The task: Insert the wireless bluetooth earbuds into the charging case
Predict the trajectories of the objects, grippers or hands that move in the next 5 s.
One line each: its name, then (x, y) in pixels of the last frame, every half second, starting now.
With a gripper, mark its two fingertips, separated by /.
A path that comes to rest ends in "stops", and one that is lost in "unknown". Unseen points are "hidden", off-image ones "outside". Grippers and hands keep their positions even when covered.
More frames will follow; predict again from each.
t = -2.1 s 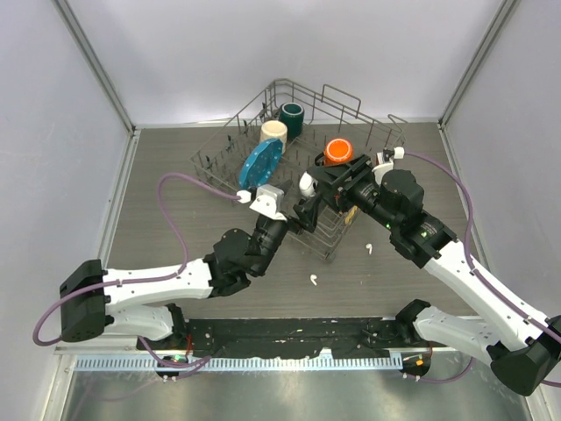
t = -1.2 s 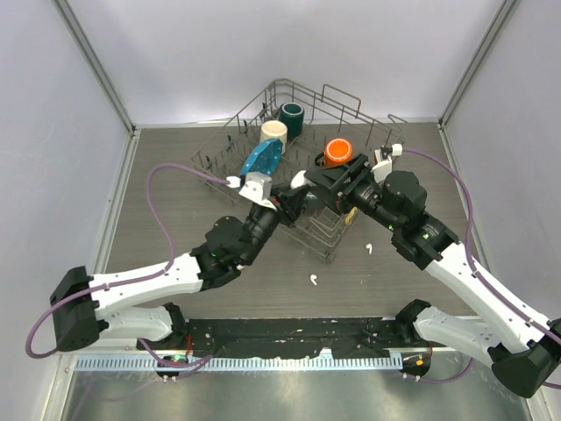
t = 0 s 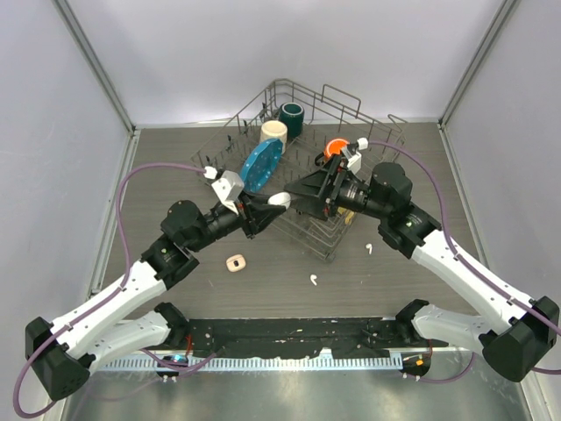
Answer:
white charging case: (279, 201) (283, 203) (286, 204) (286, 203) (286, 201) (287, 198) (288, 198) (288, 198) (278, 207) (264, 223) (266, 233)
robot's left gripper: (281, 202)/(285, 207) (285, 203)/(288, 209) (288, 202)/(291, 207) (277, 192)/(291, 210) (282, 191)/(292, 205) (285, 195)/(291, 203) (288, 195)/(292, 201) (289, 194)/(295, 202) (288, 204)/(292, 210) (260, 220)/(264, 228) (265, 231)/(269, 239)
robot's right gripper: (284, 189)/(290, 204) (282, 193)/(286, 208) (282, 198)/(284, 210) (283, 197)/(283, 210) (284, 193)/(283, 207) (285, 191)/(284, 205) (287, 190)/(285, 203) (286, 192)/(284, 205) (285, 193)/(287, 210) (297, 205)/(311, 206) (282, 237)/(297, 230)

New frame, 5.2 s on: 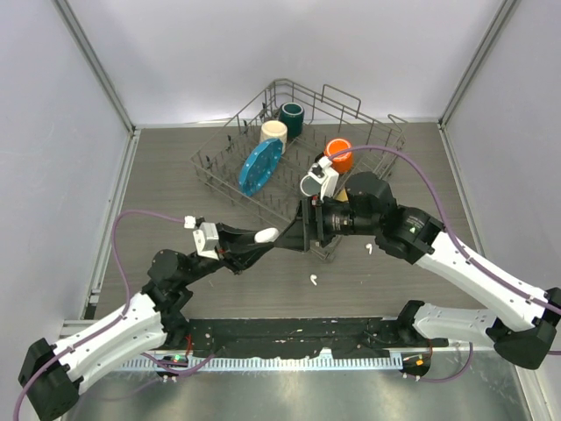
white charging case: (266, 236) (268, 238) (268, 239) (270, 242) (259, 243) (257, 243) (252, 245) stops
robot's left gripper: (270, 234)/(273, 241) (273, 236)/(275, 244) (274, 238)/(276, 246) (275, 244)/(276, 253) (265, 244)/(267, 253) (262, 244)/(264, 253) (260, 245)/(262, 254) stops
robot's right gripper: (276, 242)/(292, 235) (275, 239)/(291, 233) (275, 239)/(291, 232) (272, 227)/(289, 222) (293, 197)/(315, 194) (399, 207)/(419, 213) (389, 235)/(410, 242) (371, 235)/(389, 240) (367, 244)/(381, 249) (367, 241)/(379, 246) (366, 244)/(376, 248)

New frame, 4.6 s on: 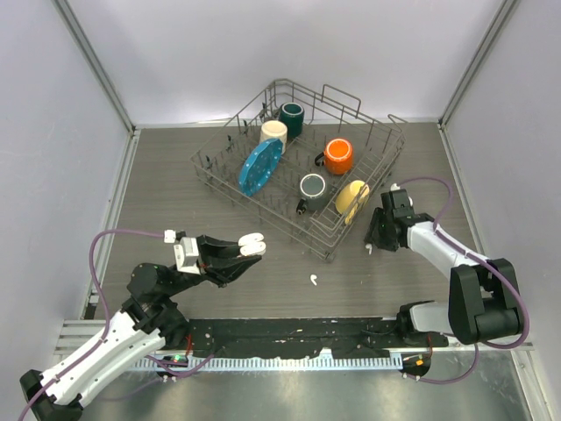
white charging case: (252, 245) (253, 246) (253, 245) (251, 245) (251, 245) (251, 245) (249, 238) (249, 234) (251, 231) stops
white earbud: (369, 248) (369, 249) (374, 254) (376, 257) (377, 258) (378, 257) hidden hidden hidden hidden hidden
robot's left gripper: (258, 246)/(260, 254) (258, 247)/(261, 255) (258, 247)/(261, 255) (256, 246)/(259, 254) (256, 246)/(259, 254) (256, 245)/(259, 254) (255, 240)/(258, 247) (254, 234)/(258, 242) (257, 233)/(261, 240) stops
robot's right gripper: (367, 242)/(379, 246) (366, 245)/(376, 248) (374, 249)/(379, 252) (375, 253)/(385, 257) (375, 253)/(383, 256) (377, 252)/(382, 254) (371, 227)/(376, 229) (368, 201)/(373, 202) (326, 202)/(332, 201) (299, 203)/(305, 201) (272, 213)/(278, 210)

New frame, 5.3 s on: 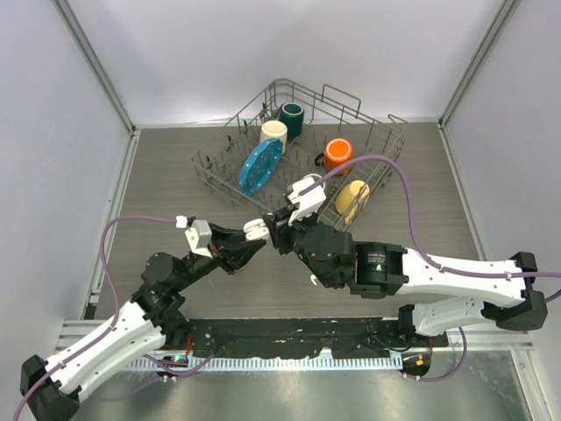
white charging case: (256, 231) (256, 231) (257, 231) (258, 232) (257, 229) (258, 229) (254, 228) (250, 227) (248, 226) stops
robot's right gripper: (266, 216)/(272, 213) (261, 221)/(267, 218) (260, 223)/(266, 220) (263, 224)/(269, 221) (263, 226)/(269, 222) (263, 227)/(269, 224) (248, 234)/(272, 220) (270, 194)/(296, 191) (247, 231)/(267, 229) (245, 233)/(256, 233) (246, 229)/(254, 230)

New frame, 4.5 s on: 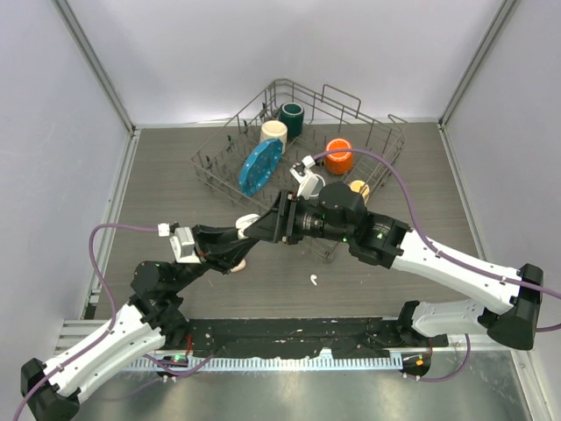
white charging case: (248, 226) (245, 226) (236, 227) (232, 227) stops
robot's left gripper: (255, 227)/(259, 235) (253, 226)/(257, 233) (244, 228)/(248, 235) (239, 228)/(244, 235) stops
robot's right gripper: (246, 233)/(256, 233) (246, 229)/(254, 230) (264, 221)/(281, 217) (295, 258)/(313, 247) (300, 301)/(325, 289) (304, 282)/(323, 277) (304, 281)/(318, 278) (310, 279)/(325, 276) (308, 277)/(323, 273) (307, 283)/(321, 280) (312, 281)/(319, 280)

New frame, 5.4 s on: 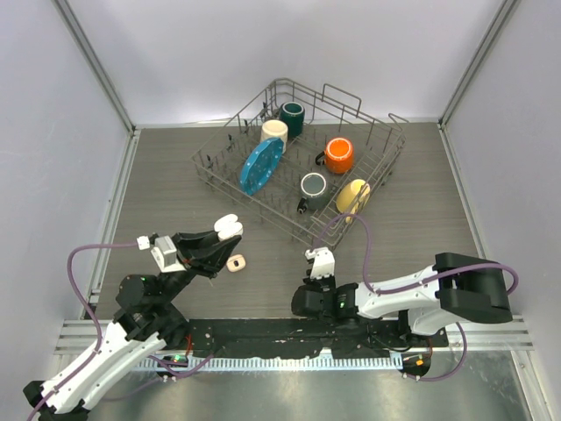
robot's right gripper: (312, 284)/(313, 284) (302, 299)/(308, 297) (289, 293)/(304, 288) (294, 290)/(310, 288) (296, 289)/(310, 288) (297, 290)/(308, 289) (300, 290)/(311, 290) stops

